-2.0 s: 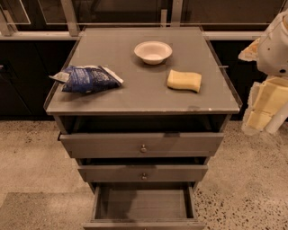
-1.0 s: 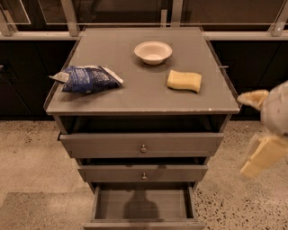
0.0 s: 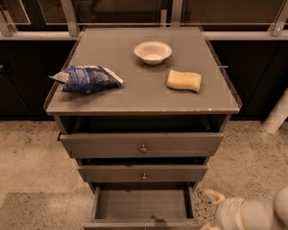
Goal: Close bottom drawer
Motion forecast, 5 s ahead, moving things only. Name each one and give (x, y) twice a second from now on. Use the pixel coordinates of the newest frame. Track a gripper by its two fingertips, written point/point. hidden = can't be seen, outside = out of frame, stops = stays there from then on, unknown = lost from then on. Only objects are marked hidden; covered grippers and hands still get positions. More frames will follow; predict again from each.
robot gripper: (205, 191)/(198, 228) (202, 206)/(197, 228) (208, 205)/(201, 228) (203, 212)/(193, 228) (198, 218)/(184, 228) (193, 215)/(180, 228) (188, 212)/(175, 228) (188, 210)/(173, 228) (188, 205)/(166, 226) (188, 205)/(165, 227) (187, 204)/(163, 228)

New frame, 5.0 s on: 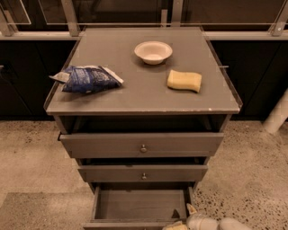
robot gripper: (187, 204)/(163, 228) (188, 206)/(164, 228) (187, 208)/(164, 228) (185, 210)/(164, 228) (183, 213)/(164, 228) (182, 214)/(164, 228) (181, 213)/(162, 228) (176, 210)/(153, 228) stops

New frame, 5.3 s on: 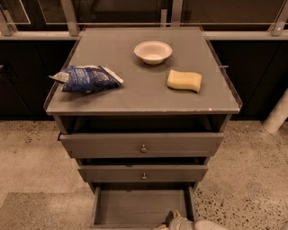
gray wooden drawer: (144, 211) (144, 211) (144, 210) (144, 210) (144, 210) (144, 208) (144, 206) (144, 203) (144, 199) stops
robot gripper: (176, 210)/(152, 228) (174, 210)/(151, 228) (172, 209)/(149, 228) (171, 208)/(148, 228) (171, 207)/(147, 228) (172, 205)/(146, 228) (173, 203)/(145, 228) (173, 199)/(144, 224) (173, 196)/(144, 220) (174, 195)/(144, 218) (174, 194)/(144, 217)

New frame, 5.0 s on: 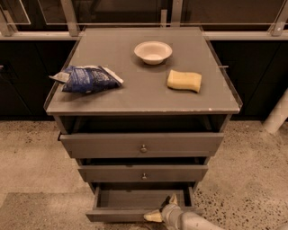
robot gripper: (174, 194)/(144, 217) (189, 188)/(158, 207) (205, 183)/(172, 197) (196, 184)/(177, 191) (190, 186)/(181, 189) (189, 190)/(185, 192) (192, 202)/(189, 204) (192, 209)/(189, 211) (190, 215)/(188, 216) (190, 213)/(187, 214) (189, 209)/(186, 210)

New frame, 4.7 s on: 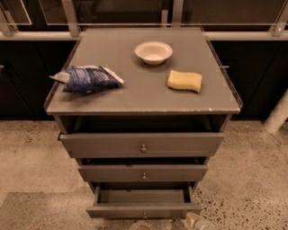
gray wooden drawer: (144, 195) (144, 192) (144, 189) (144, 185) (144, 181) stops
robot gripper: (189, 212)/(187, 214) (189, 207)/(186, 209) (187, 203)/(184, 204) (184, 199)/(181, 200) (182, 195)/(179, 196) (181, 192)/(178, 193) (181, 191)/(178, 192) (182, 191)/(179, 192) (182, 190)/(180, 192) (187, 194)/(178, 199) (205, 197)/(177, 215)

